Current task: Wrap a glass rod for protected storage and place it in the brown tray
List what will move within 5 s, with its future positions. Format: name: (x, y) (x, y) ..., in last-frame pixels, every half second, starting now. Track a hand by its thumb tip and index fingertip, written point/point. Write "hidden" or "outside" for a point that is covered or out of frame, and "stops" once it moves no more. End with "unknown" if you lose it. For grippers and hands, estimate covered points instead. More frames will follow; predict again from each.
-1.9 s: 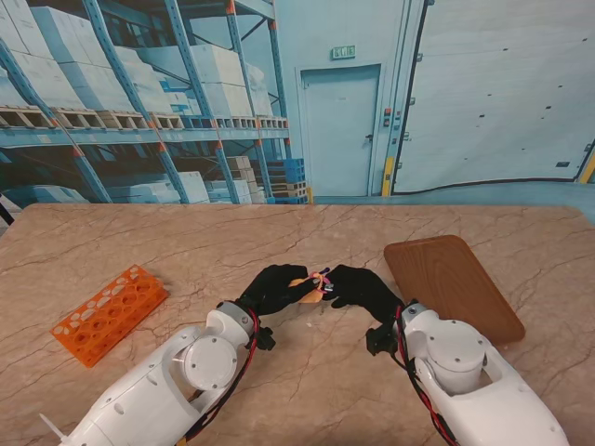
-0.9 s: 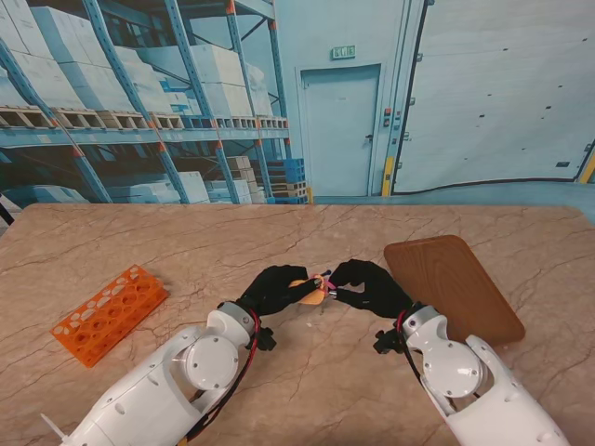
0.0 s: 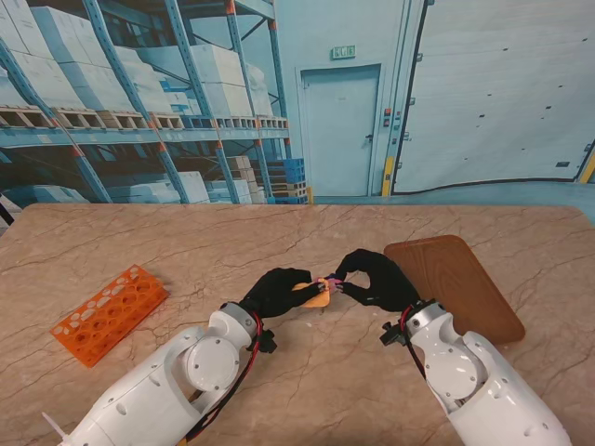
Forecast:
right hand: (337, 286)/(336, 276) (336, 283)/(336, 274) (336, 281)/(336, 271) (337, 281)/(336, 272) (337, 280)/(337, 271) (337, 278)/(336, 269) (335, 275)/(334, 267) (332, 272)/(331, 265) (330, 270)/(329, 262) stops

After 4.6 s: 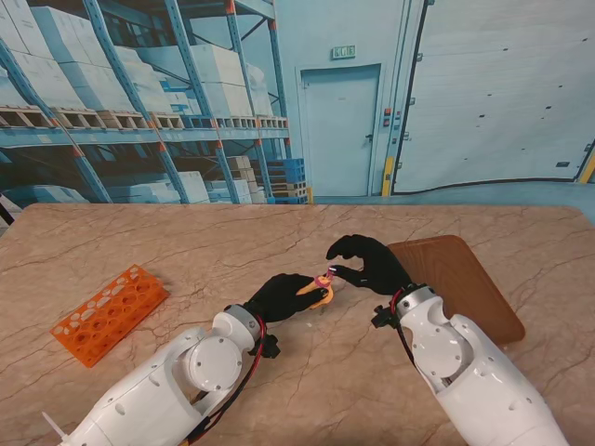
pink elastic band: (324, 278) (324, 279) (324, 279) (324, 280) (324, 281) (326, 284) (328, 285) (330, 288) (331, 291) (330, 291) (324, 282)
right hand: (329, 269)/(327, 257) (328, 269)/(330, 262) (328, 266)/(331, 263) (328, 267)/(330, 266) (328, 268)/(328, 269) (329, 271)/(329, 274) (329, 274)/(328, 277) (331, 277)/(330, 278) (333, 280)/(331, 280) (337, 286)/(334, 281) (338, 289)/(334, 277)

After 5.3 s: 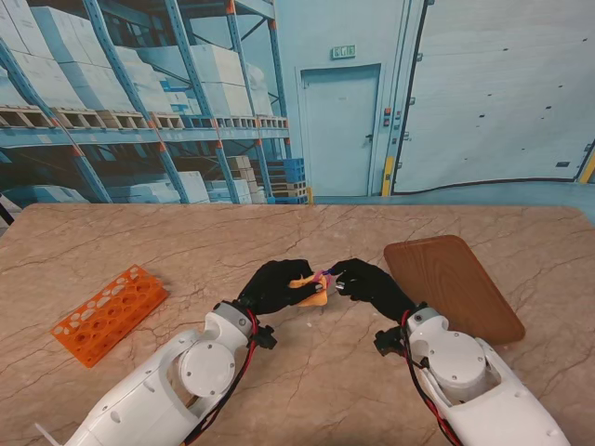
pink elastic band: (322, 278) (322, 278) (322, 278) (322, 281) (324, 283) (324, 283) (326, 284) (326, 284) (326, 283) (329, 284) (331, 285)
right hand: (337, 285)/(329, 271) (329, 279)/(325, 271) (325, 280)/(325, 271) (326, 284)/(327, 273) (327, 288)/(329, 276) (330, 289)/(329, 277) (332, 287)/(330, 276) (330, 289)/(328, 276) (330, 290)/(330, 278) (335, 295)/(333, 282) (338, 299)/(336, 285)

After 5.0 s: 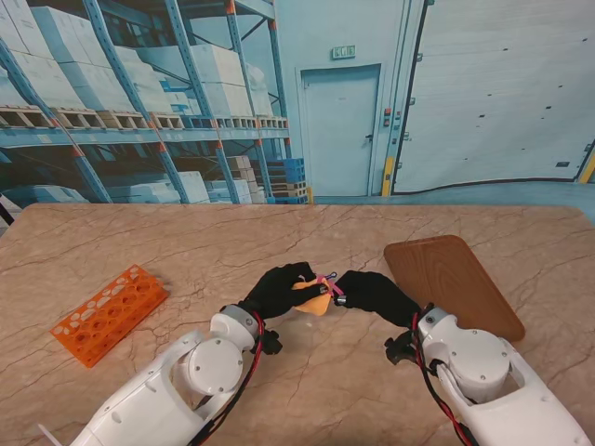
left hand: (326, 289)/(316, 277) (329, 292)/(318, 280) (330, 296)/(319, 282) (331, 298)/(319, 281) (332, 300)/(319, 281) (333, 301)/(320, 281) (333, 301)/(320, 281) (334, 301)/(321, 281) (333, 301)/(321, 281) (333, 301)/(321, 282) (328, 301)/(318, 282)
right hand: (337, 299)/(336, 285) (339, 295)/(337, 282) (340, 288)/(338, 278) (338, 280)/(336, 273) (339, 276)/(336, 270) (339, 272)/(336, 268) (339, 270)/(334, 266) (337, 270)/(331, 267) (334, 276)/(326, 271) (330, 282)/(321, 275) (327, 289)/(317, 279)

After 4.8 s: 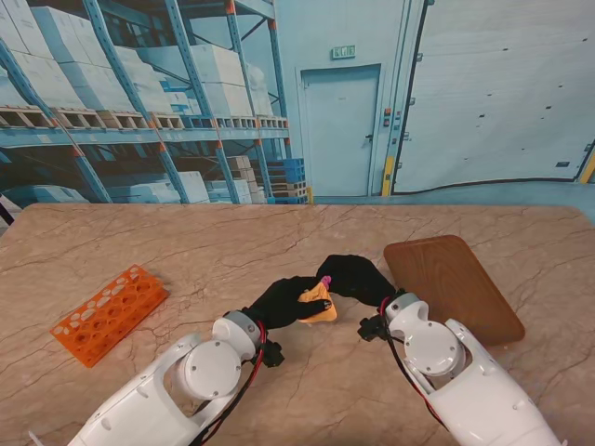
glass rod wrapped in orange cloth: (313, 302) (309, 303) (307, 302) (305, 300) (303, 298) (303, 294) (302, 281) (309, 258) (316, 250) (324, 252) (328, 249)
pink elastic band: (325, 282) (328, 290) (326, 291) (322, 285) (318, 282) (316, 277) (315, 262) (321, 237) (324, 228) stops
left hand: (330, 304)/(320, 282) (324, 295)/(315, 283) (324, 292)/(313, 280) (320, 292)/(314, 277) (317, 290)/(314, 275) (315, 285)/(312, 271) (314, 272)/(310, 256) (322, 248)/(315, 233) (329, 240)/(319, 224) (335, 242)/(324, 227) (335, 239)/(324, 223)
right hand: (327, 284)/(317, 277) (325, 297)/(318, 283) (326, 302)/(315, 280) (315, 308)/(310, 270) (319, 309)/(310, 266) (331, 300)/(324, 260) (332, 290)/(330, 262) (324, 291)/(323, 272) (313, 293)/(319, 269) (308, 281)/(321, 262) (308, 269)/(321, 256)

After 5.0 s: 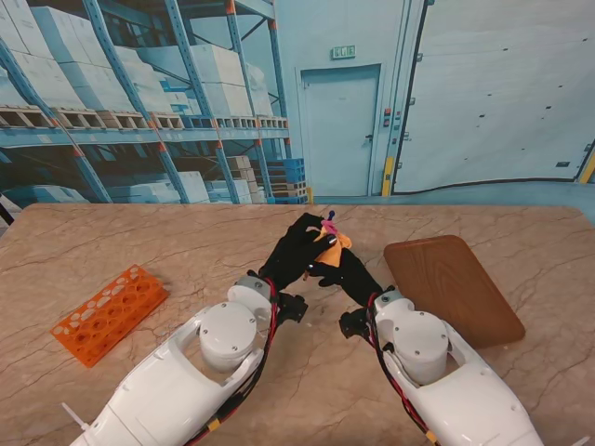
glass rod wrapped in orange cloth: (328, 249) (331, 246) (332, 243) (339, 239) (346, 235) (362, 226) (388, 230) (415, 250) (435, 275) (444, 288) (446, 290)
pink elastic band: (329, 227) (332, 225) (333, 221) (340, 215) (347, 209) (362, 198) (375, 207) (390, 236) (411, 264) (419, 280) (419, 282)
left hand: (335, 239)/(324, 223) (338, 238)/(326, 222) (339, 237)/(326, 221) (341, 240)/(332, 223) (344, 244)/(337, 225) (335, 245)/(330, 223) (309, 250)/(307, 223) (280, 259)/(280, 231) (266, 265)/(266, 237) stops
right hand: (308, 269)/(321, 256) (312, 264)/(325, 251) (316, 258)/(329, 246) (324, 253)/(337, 242) (332, 247)/(345, 238) (346, 236)/(357, 228) (375, 240)/(385, 223) (406, 257)/(413, 237) (434, 279)/(436, 261) (449, 293)/(449, 270) (463, 301)/(459, 269)

